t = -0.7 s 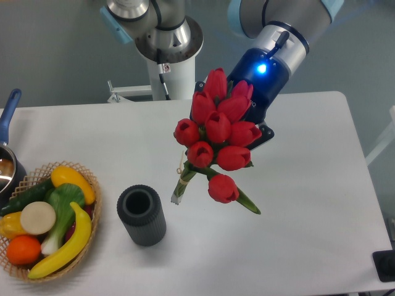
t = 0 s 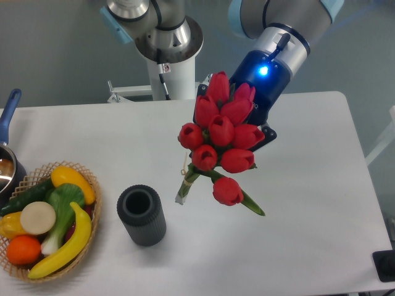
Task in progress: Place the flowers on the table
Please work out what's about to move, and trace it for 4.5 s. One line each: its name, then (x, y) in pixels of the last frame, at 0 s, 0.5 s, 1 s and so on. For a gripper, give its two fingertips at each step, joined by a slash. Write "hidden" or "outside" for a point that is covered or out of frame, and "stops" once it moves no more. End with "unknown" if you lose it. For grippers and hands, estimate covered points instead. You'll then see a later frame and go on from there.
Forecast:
red tulip bouquet: (222, 141) (239, 147) (257, 153) (265, 155) (278, 150) (277, 158) (275, 167) (266, 173) (261, 177) (261, 179)
gripper: (210, 170)/(191, 156) (237, 174)/(217, 165) (262, 167)/(242, 164) (271, 155)/(254, 154) (290, 141)/(276, 140) (289, 150)/(275, 147) (287, 160)/(273, 156) (288, 163)/(271, 159) (298, 164)/(266, 154) (310, 167)/(279, 154)

